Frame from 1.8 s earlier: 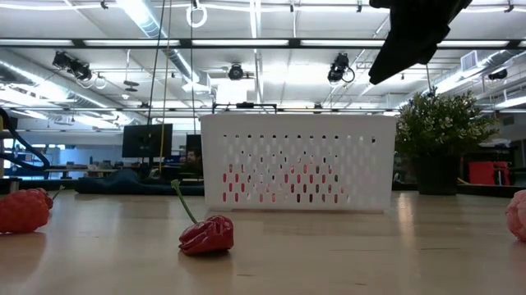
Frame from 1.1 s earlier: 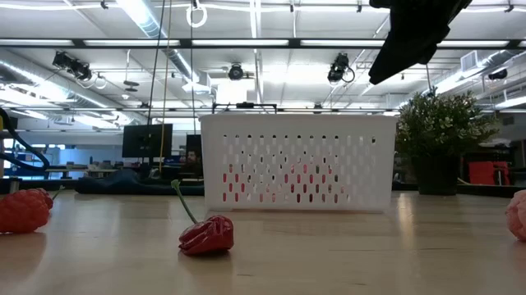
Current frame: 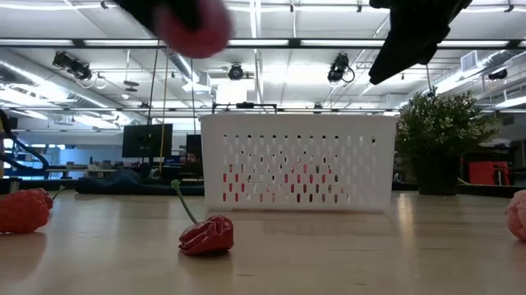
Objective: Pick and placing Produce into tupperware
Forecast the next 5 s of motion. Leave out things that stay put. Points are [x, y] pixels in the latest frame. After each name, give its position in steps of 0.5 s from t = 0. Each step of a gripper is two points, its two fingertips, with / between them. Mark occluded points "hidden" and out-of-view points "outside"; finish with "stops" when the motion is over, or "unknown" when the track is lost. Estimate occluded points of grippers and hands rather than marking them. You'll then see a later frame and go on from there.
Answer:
round pink fruit: [194, 23] [303, 122] [345, 175] [344, 184] stops
small red pepper with stem: [39, 200] [39, 200] [39, 200] [39, 200] [39, 200] [39, 200] [45, 199] [47, 199] [66, 192] [182, 114] hidden
robot's left gripper: [180, 50]/[203, 37] [290, 110]/[315, 109] [288, 142]/[308, 144] [192, 55]/[205, 45] outside outside [52, 187]/[34, 206] [64, 193]/[55, 205] [60, 199]/[58, 202] [198, 103]/[201, 103] [245, 124]/[248, 123]
robot's right gripper: [371, 77]/[372, 83] [396, 91]/[394, 96] [403, 96]/[401, 100] [398, 92]/[398, 97] [524, 18]/[497, 48] outside outside outside outside outside outside

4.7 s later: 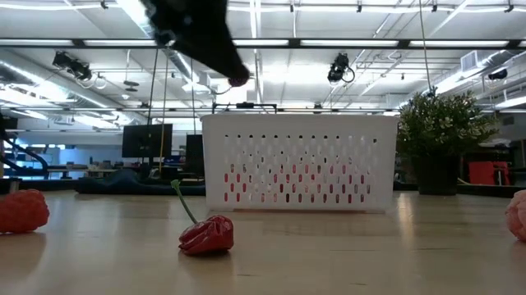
bumpy pink fruit: [521, 216] [517, 216] [513, 216] [497, 216] [464, 214] [423, 192] [370, 146] [318, 101] [313, 111] hidden hidden
robot's left gripper: [241, 79]/[244, 78] [252, 122]/[256, 121] [258, 119]/[266, 118] [266, 118]/[273, 117] [272, 116]/[280, 114] [275, 114]/[282, 112] [273, 86]/[277, 82] [258, 86]/[260, 75] [183, 65]/[168, 23] [31, 107]/outside [38, 190]/[9, 199]
robot's right gripper: outside outside outside outside/[514, 231] [459, 226]/[445, 219] [435, 207]/[433, 206] [374, 1]/[372, 7] [321, 104]/[320, 107] [311, 116]/[310, 123] [276, 6]/[276, 28] outside

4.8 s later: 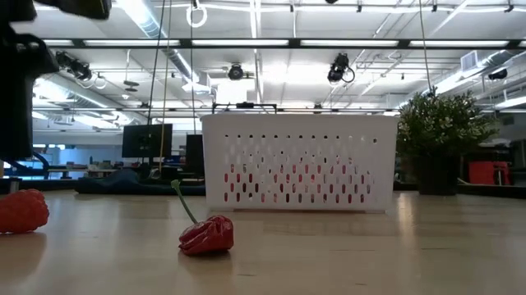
bumpy red fruit: [20, 211] [26, 210] [22, 210] [17, 211] [11, 211] [10, 211] [10, 211] [13, 211] [18, 211] [22, 212] [1, 207]
robot's left gripper: [25, 158]/outside [43, 215]/[19, 234] [54, 219]/[42, 230] [151, 129]/[151, 128] [29, 171]/outside [63, 171]/outside [49, 205]/outside [35, 207]/outside [31, 206]/[15, 210] [37, 204]/[24, 207] [33, 212]/outside
robot's right gripper: outside outside outside outside/[477, 4] outside outside stops

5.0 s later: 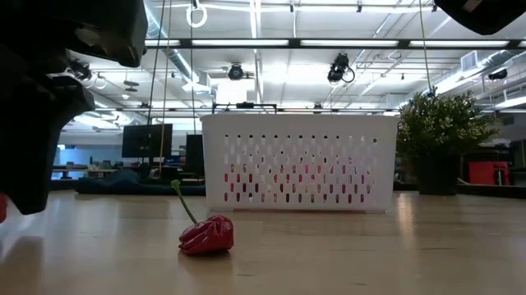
bumpy red fruit: [1, 207] [1, 211] [2, 211] [129, 135] [257, 59] hidden hidden hidden hidden hidden hidden
wrinkled red pepper with green stem: [207, 234] [207, 234] [207, 234] [207, 234] [207, 234] [207, 234] [205, 235] [196, 236] [186, 238] [201, 227] [205, 225]
robot's left gripper: [33, 212]/outside outside outside [86, 213]/[73, 218] [275, 74]/[279, 61] [284, 115]/[292, 113] [283, 128]/[291, 124] [202, 37]/[198, 19] [188, 16]/[181, 5] [175, 12]/[170, 3] [165, 8]/outside
robot's right gripper: outside outside outside outside outside outside outside outside/[330, 17] [155, 185]/[187, 200] [163, 228]/[190, 212] [194, 200]/[211, 185]

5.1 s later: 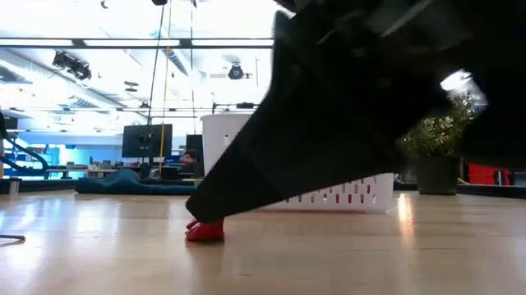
wrinkled red pepper with green stem: [205, 225] [201, 223] [197, 220] [254, 148] [311, 75] [339, 102] hidden hidden hidden hidden hidden
robot's left gripper: [164, 7]/outside [162, 6]/outside outside outside outside outside [50, 11]/[43, 6] outside outside outside outside
robot's right gripper: [196, 204]/[214, 188] [202, 228]/[221, 206] [201, 219]/[216, 209] [169, 172]/[171, 171] [275, 0]/[275, 1] [356, 112]/[356, 112] [332, 123]/[333, 124] [332, 121]/[333, 123] [338, 119]/[337, 121] stops

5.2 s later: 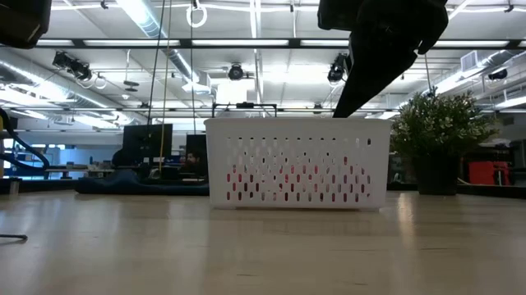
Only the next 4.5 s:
white perforated basket: [298, 163] [298, 163] [303, 163] [318, 162] [334, 162] [301, 161] [265, 161] stops
round pink fruit: [340, 183] [340, 183] [346, 183] [365, 184] [383, 184] [343, 184] [301, 184] stops
red pepper with dark stem: [4, 235] [107, 157] [186, 98] hidden hidden hidden hidden hidden hidden hidden
robot's left gripper: outside outside/[1, 229] [226, 96]/[234, 95] [287, 117]/[294, 118] [304, 118]/[316, 119] [205, 102]/[204, 112] outside outside [124, 5]/outside [129, 54]/[123, 31]
robot's right gripper: [337, 119]/[336, 120] [336, 118]/[337, 121] [385, 121]/[379, 124] [373, 87]/[372, 87] [437, 71]/[424, 78] [463, 53]/[445, 68] outside outside outside [444, 2]/[421, 23]

